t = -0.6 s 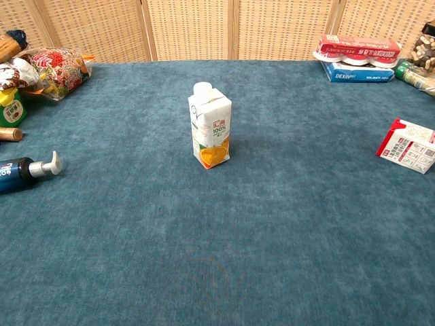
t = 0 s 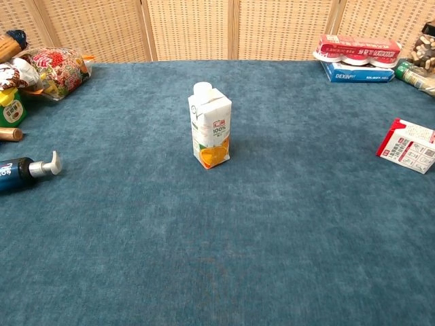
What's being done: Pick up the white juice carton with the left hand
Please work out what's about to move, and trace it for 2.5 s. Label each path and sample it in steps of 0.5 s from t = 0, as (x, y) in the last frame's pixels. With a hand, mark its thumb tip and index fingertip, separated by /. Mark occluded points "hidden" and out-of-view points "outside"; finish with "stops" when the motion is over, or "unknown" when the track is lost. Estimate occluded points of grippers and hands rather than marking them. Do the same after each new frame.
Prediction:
white juice carton: (210, 126) (210, 126) (210, 126) (210, 126) (211, 127) (199, 93)
left robot hand: outside (124, 119)/(135, 33) (173, 129)/(179, 54) (215, 138)/(215, 71) (233, 138)/(223, 92) (227, 100)/(210, 57)

